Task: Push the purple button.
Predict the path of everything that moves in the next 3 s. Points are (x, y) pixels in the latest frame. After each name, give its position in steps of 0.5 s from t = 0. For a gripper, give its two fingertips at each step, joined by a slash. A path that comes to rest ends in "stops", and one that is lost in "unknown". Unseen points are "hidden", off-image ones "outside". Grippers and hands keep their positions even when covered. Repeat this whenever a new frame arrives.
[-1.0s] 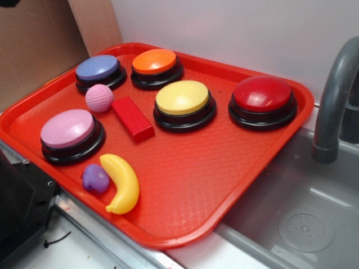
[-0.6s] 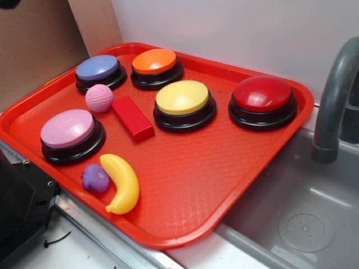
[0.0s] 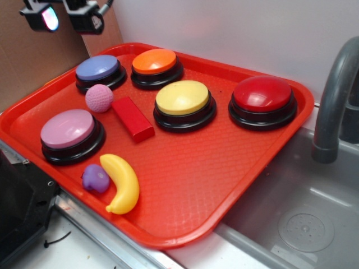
robot's right gripper: (53, 29)/(90, 31) (74, 51)/(108, 51) (85, 62)/(117, 63) (75, 61)/(108, 63) (64, 42)/(98, 42) (60, 40)/(94, 41) (51, 31)/(86, 33)

